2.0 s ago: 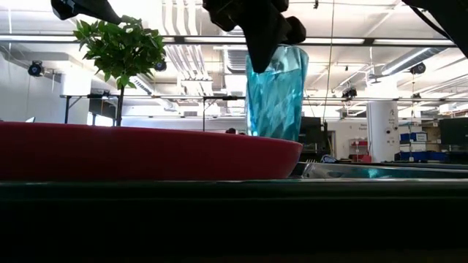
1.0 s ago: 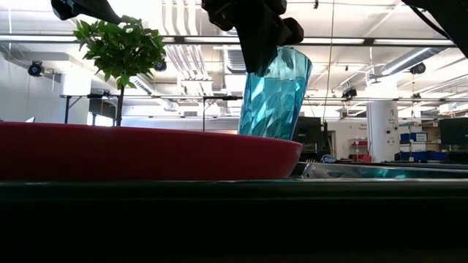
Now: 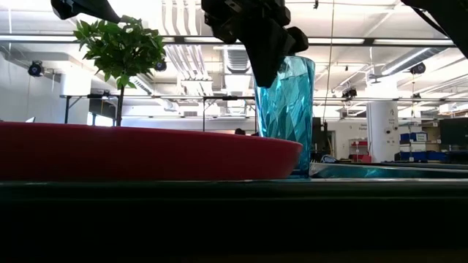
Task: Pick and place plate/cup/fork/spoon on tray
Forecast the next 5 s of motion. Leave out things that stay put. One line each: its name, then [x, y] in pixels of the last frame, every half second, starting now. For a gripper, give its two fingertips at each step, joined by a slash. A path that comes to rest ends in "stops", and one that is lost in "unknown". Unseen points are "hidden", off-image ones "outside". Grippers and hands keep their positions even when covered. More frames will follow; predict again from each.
blue faceted cup: [285, 117] [273, 115] [273, 115] [273, 115] [274, 115] [278, 114] [278, 114] [278, 114] [278, 114] [279, 114] [291, 114]
red plate: [124, 153] [124, 153] [124, 153] [124, 153] [126, 153] [132, 152] [132, 152] [132, 152] [132, 152] [133, 152] [160, 152]
metal tray: [234, 202] [234, 202] [234, 202] [234, 202] [235, 204] [237, 212] stops
robot's left gripper: [118, 19]/[118, 19] [118, 22]/[118, 22] [119, 24]/[119, 24] [125, 103]/[125, 103] [131, 168]/[131, 168] [151, 168]/[151, 168] [45, 133]/[45, 133] outside outside outside outside
robot's right gripper: [256, 84]/[259, 85] [236, 57]/[242, 62] [217, 33]/[223, 39] outside outside outside outside stops

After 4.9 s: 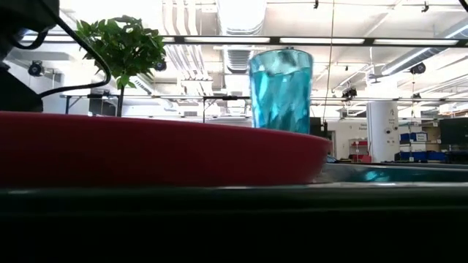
blue faceted cup: [282, 114] [330, 114] [364, 114] [374, 114] stops
red plate: [139, 151] [244, 153] [304, 155] [316, 156] stops
metal tray: [239, 212] [243, 208] [247, 203] stops
robot's left gripper: outside outside [58, 187]/[58, 187] [124, 109]/[124, 109] [208, 86]/[208, 86] [169, 111]/[169, 111] [207, 100]/[207, 100] [274, 107]/[275, 106] [280, 135]/[286, 132] [287, 151]/[294, 149] [286, 150]/[297, 147]

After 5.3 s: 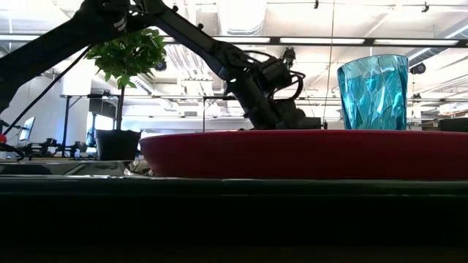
metal fork: hidden hidden hidden hidden hidden hidden [154, 112] [116, 104] [76, 114] [63, 140] [78, 170]
robot's left gripper: [284, 154]/[295, 152] [289, 170]/[300, 166] [289, 173]/[290, 173] [283, 177]/[283, 177] [256, 159]/[256, 159] [212, 127]/[212, 127] [140, 105]/[140, 105] [132, 96]/[132, 96] [114, 89]/[114, 89] [45, 131]/[45, 131] [80, 191]/[80, 191]

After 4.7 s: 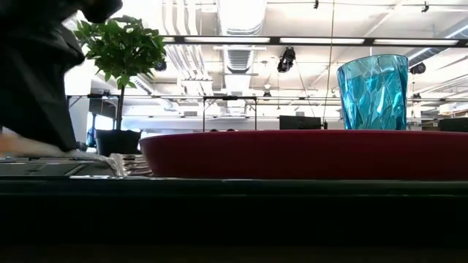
metal fork: [64, 155] [85, 176] [100, 177] [107, 176] stops
robot's left gripper: [62, 155]/[62, 155] [81, 197]/[81, 197] [99, 209]/[99, 209] [100, 177]/[100, 177] [116, 137]/[116, 137] [166, 143]/[166, 143] [178, 140]/[178, 140] [172, 148]/[172, 148] [175, 152]/[175, 152] [170, 165]/[170, 165] [175, 159]/[175, 159]

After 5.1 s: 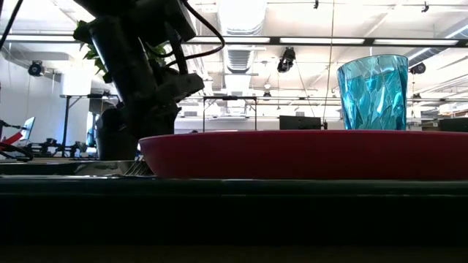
robot's left gripper: [175, 159]/[175, 159] [182, 152]/[182, 152] [199, 140]/[199, 140] [200, 156]/[200, 156] [172, 169]/[172, 169] [184, 152]/[184, 152] [154, 150]/[154, 150] [138, 151]/[138, 151] [160, 149]/[160, 149] [141, 173]/[141, 173] [138, 173]/[138, 173]

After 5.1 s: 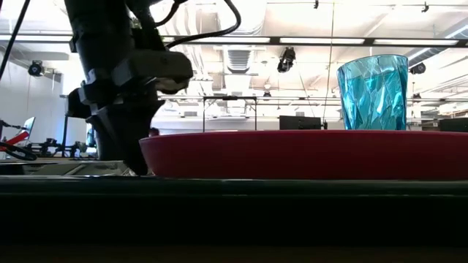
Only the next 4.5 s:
red plate: [316, 156] [316, 156] [316, 156] [316, 156] [316, 156] [318, 155] [322, 155] [326, 154] stops
robot's left gripper: [142, 172]/[142, 172] [152, 172]/[152, 172] [135, 179]/[135, 179] [157, 145]/[157, 145] [171, 137]/[171, 137] [164, 147]/[164, 147] [221, 108]/[221, 108] [222, 141]/[222, 141] [243, 116]/[243, 116] [247, 122]/[247, 122]

